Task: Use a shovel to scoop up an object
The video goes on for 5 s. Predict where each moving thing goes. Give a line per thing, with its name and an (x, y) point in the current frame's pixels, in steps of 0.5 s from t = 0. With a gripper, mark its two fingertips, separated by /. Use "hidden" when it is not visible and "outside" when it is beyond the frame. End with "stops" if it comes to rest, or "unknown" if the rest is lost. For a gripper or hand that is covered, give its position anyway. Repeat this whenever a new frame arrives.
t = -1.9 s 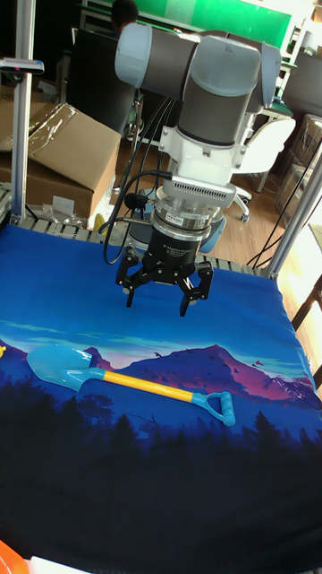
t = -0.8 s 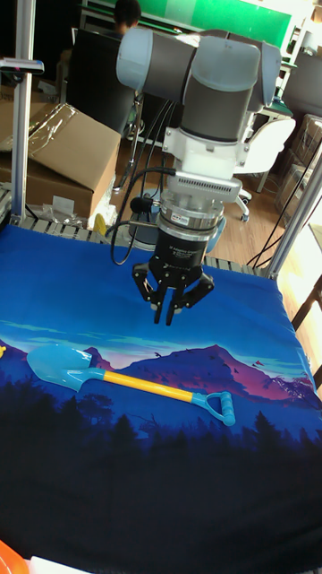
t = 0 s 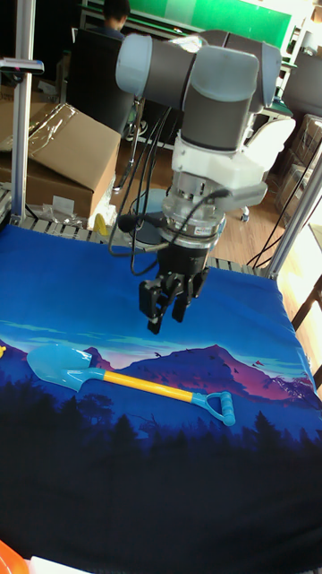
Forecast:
blue and yellow toy shovel: (130, 382) (130, 382) (130, 382) (130, 382) (130, 382) (130, 382) (130, 382) (130, 382) (134, 380) (139, 378) (143, 375)
black two-finger gripper: (153, 333)/(178, 321) (149, 347)/(167, 325) (164, 365)/(178, 341) (171, 370)/(184, 346) (177, 375)/(189, 351) (184, 389)/(191, 364) (188, 401)/(192, 377) (183, 405)/(186, 388) (184, 405)/(186, 391) (188, 401)/(190, 389) (190, 396)/(191, 385)

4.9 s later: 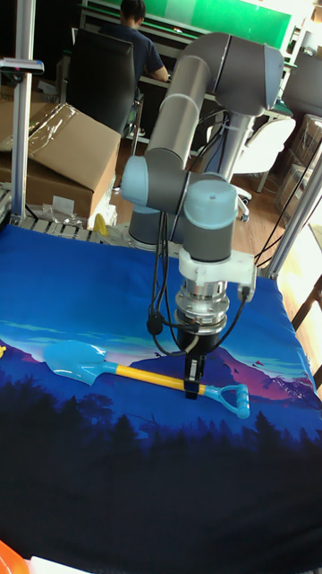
blue and yellow toy shovel: (144, 376) (137, 369) (131, 362) (126, 359) (121, 356) (115, 354) (113, 353) (111, 353) (106, 353) (103, 353) (90, 350)
black two-finger gripper: (191, 398)/(192, 388) (186, 386)/(186, 376) (181, 374)/(180, 364) (176, 369)/(176, 359) (169, 368)/(170, 359) (163, 368)/(164, 359) (161, 367)/(162, 358) (161, 366)/(162, 356) (158, 362)/(158, 353) (155, 359)/(155, 350) (142, 357)/(143, 348)

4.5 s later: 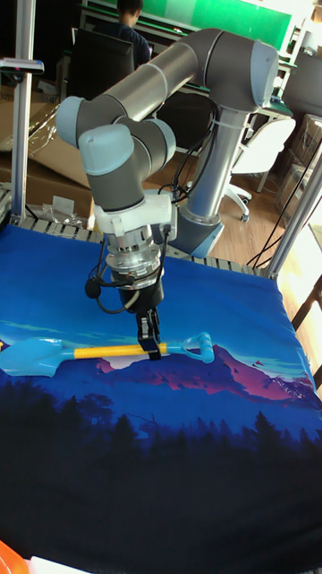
blue and yellow toy shovel: (103, 353) (90, 350) (78, 347) (65, 345) (50, 340) (40, 336) (40, 333) (48, 331) (49, 330) (42, 331) (38, 332)
black two-finger gripper: (155, 359)/(155, 350) (142, 357)/(143, 348) (130, 354)/(130, 345) (117, 352)/(118, 343) (103, 345)/(104, 336) (93, 339)/(94, 330) (94, 335)/(95, 326) (101, 333)/(102, 324) (103, 333)/(104, 324) (96, 334)/(97, 325) (91, 334)/(92, 326)

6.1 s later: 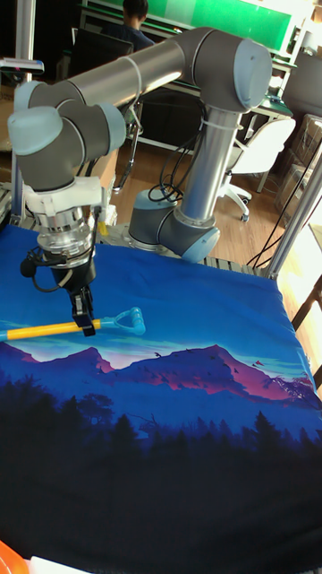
blue and yellow toy shovel: (36, 331) (39, 332) (41, 333) (44, 335) (49, 336) (46, 335) (44, 333) (41, 334) (38, 336) (34, 338) (33, 340)
black two-finger gripper: (90, 335)/(91, 326) (93, 337)/(94, 328) (95, 338)/(96, 329) (98, 340)/(99, 330) (103, 341)/(104, 332) (99, 341)/(100, 332) (96, 340)/(97, 331) (93, 340)/(95, 331) (91, 341)/(92, 332) (89, 341)/(90, 332) (88, 344)/(89, 335)

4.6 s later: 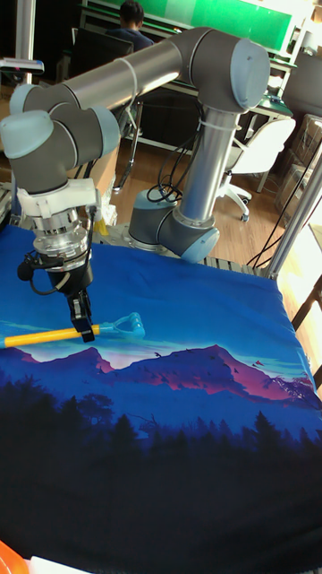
blue and yellow toy shovel: (34, 338) (33, 340) (34, 343) (38, 349) (44, 356) (53, 362) (62, 368) (66, 373) (66, 378) (66, 384) (66, 388)
small yellow toy: hidden hidden hidden hidden hidden hidden (1, 357) (1, 358) (1, 360) (2, 363) (2, 365)
black two-finger gripper: (89, 341)/(90, 332) (88, 345)/(89, 336) (89, 350)/(90, 341) (94, 356)/(95, 347) (99, 366)/(100, 357) (108, 374)/(110, 365) (118, 382)/(119, 373) (121, 389)/(123, 378) (118, 396)/(121, 381) (116, 402)/(120, 385) (108, 393)/(113, 376)

